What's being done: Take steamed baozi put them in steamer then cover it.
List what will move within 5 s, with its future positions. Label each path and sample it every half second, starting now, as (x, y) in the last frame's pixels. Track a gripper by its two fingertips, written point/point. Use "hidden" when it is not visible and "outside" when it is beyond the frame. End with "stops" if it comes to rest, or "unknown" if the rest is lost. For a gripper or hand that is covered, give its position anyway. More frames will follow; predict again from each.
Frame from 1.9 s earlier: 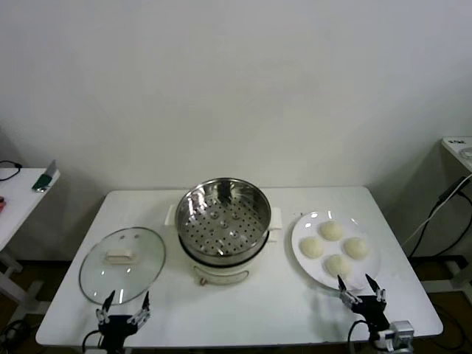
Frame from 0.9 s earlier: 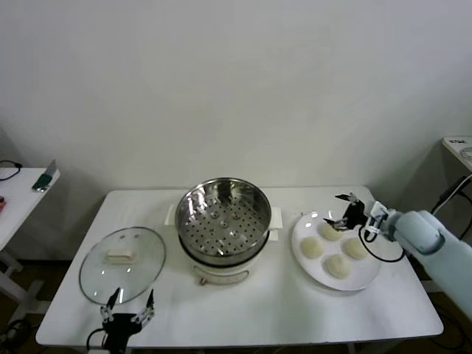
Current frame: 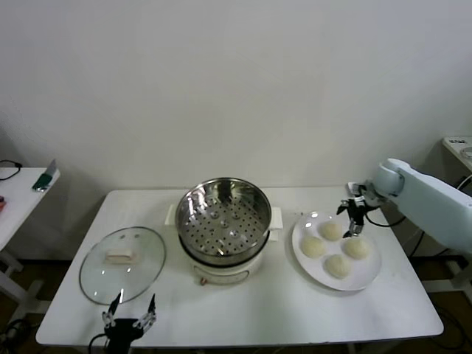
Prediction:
white steamed baozi: (331, 231) (331, 231) (330, 229) (322, 205) (271, 178) (236, 195) (227, 202) stops
robot's left gripper: (123, 292)/(155, 292) (123, 293)/(155, 293) (122, 293)/(154, 294) (124, 292)/(157, 293) (124, 287)/(157, 288) (126, 286)/(159, 287) stops
robot's right gripper: (340, 218)/(346, 241) (335, 221)/(340, 243) (332, 223)/(336, 239) (311, 184)/(320, 201) (250, 180)/(269, 190) (225, 195)/(245, 199) (220, 201)/(239, 204) (214, 196)/(239, 200) (257, 171)/(280, 187) (314, 205)/(325, 229) (321, 232)/(327, 256)

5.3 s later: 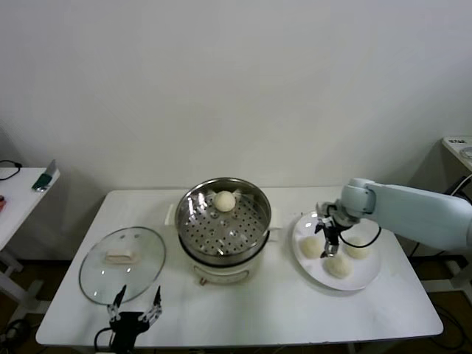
white steamed baozi: (312, 247) (292, 225) (271, 203) (251, 181) (229, 199) (207, 216) (201, 221) stops
white steamed baozi: (339, 265) (339, 265) (339, 265) (339, 265) (339, 265) (339, 265) (339, 265) (339, 265) (339, 265) (338, 262) (337, 252)
robot's right gripper: (318, 235)/(323, 260) (315, 238)/(318, 256) (308, 198)/(311, 216) (241, 177)/(244, 198) (211, 204)/(213, 224) (204, 211)/(206, 231) (208, 199)/(212, 225) (285, 202)/(292, 228) (334, 236)/(342, 262) (343, 250)/(349, 276) (340, 254)/(345, 278)

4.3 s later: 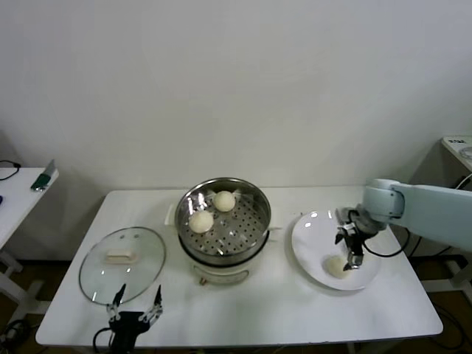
white steamed baozi: (339, 265) (337, 256) (336, 246) (311, 223) (258, 194) (240, 215) (221, 237) (218, 241) stops
robot's right gripper: (342, 247)/(349, 274) (340, 253)/(346, 279) (338, 252)/(344, 273) (305, 189)/(319, 208) (237, 196)/(261, 205) (214, 232)/(239, 234) (209, 241)/(236, 241) (231, 202)/(260, 210) (324, 187)/(341, 211) (359, 221)/(369, 246) (359, 235)/(367, 259)

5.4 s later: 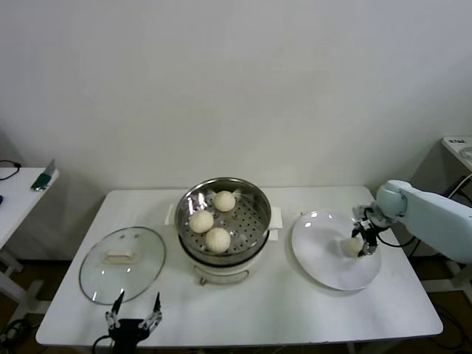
white steamed baozi: (355, 247) (343, 221) (280, 183) (261, 202) (243, 218) stops
robot's left gripper: (126, 289)/(160, 290) (127, 288)/(161, 289) (126, 285)/(160, 286) (124, 286)/(159, 287) (125, 286)/(160, 287) (125, 285)/(159, 285) (122, 276)/(157, 276) (117, 260)/(152, 261) (105, 255)/(142, 257) (97, 247)/(126, 257) (110, 248)/(122, 262)
robot's right gripper: (357, 239)/(363, 258) (339, 207)/(345, 226) (274, 176)/(281, 196) (247, 200)/(253, 220) (245, 209)/(250, 229) (241, 205)/(247, 231) (245, 162)/(240, 188) (300, 143)/(281, 161) (334, 200)/(310, 211) (348, 253)/(321, 258) (359, 269)/(330, 272)

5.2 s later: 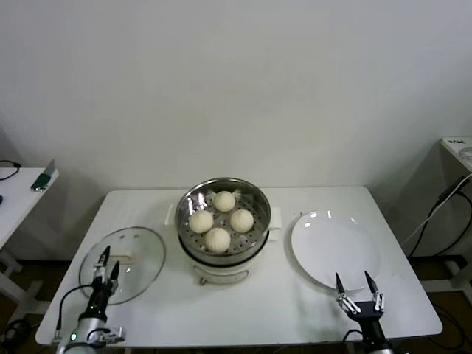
glass lid with cream handle: (122, 265) (122, 265) (119, 258) (112, 241) (105, 223) (135, 209) (182, 203) (217, 207) (226, 212) (224, 216) (223, 216)
robot's left gripper: (110, 245)/(120, 260) (110, 236)/(117, 250) (116, 242)/(118, 248) (111, 238)/(112, 239) (97, 203)/(98, 205) (121, 181)/(122, 183) (176, 175)/(177, 177) (214, 181)/(214, 182) (222, 188)/(222, 190) (221, 191)/(221, 192) (221, 193)/(222, 195)
robot's right gripper: (362, 273)/(333, 275) (366, 278)/(336, 280) (366, 278)/(336, 279) (367, 278)/(337, 279) (370, 280)/(339, 281) (370, 277)/(339, 278) (371, 272)/(339, 272) (371, 269)/(339, 270) (374, 269)/(342, 269) stops

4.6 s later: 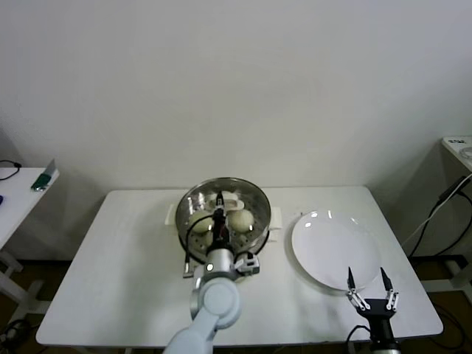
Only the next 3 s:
robot's left gripper: (221, 191)/(221, 193) (222, 193)/(222, 195) (220, 187)/(222, 196) (208, 184)/(216, 204) (160, 184)/(186, 202) (115, 227)/(150, 234) (110, 257)/(144, 259)
robot's right gripper: (377, 269)/(345, 269) (377, 270)/(345, 269) (374, 267)/(342, 268) (369, 267)/(338, 268) (373, 267)/(342, 266) (366, 272)/(336, 272) (363, 274)/(333, 275)

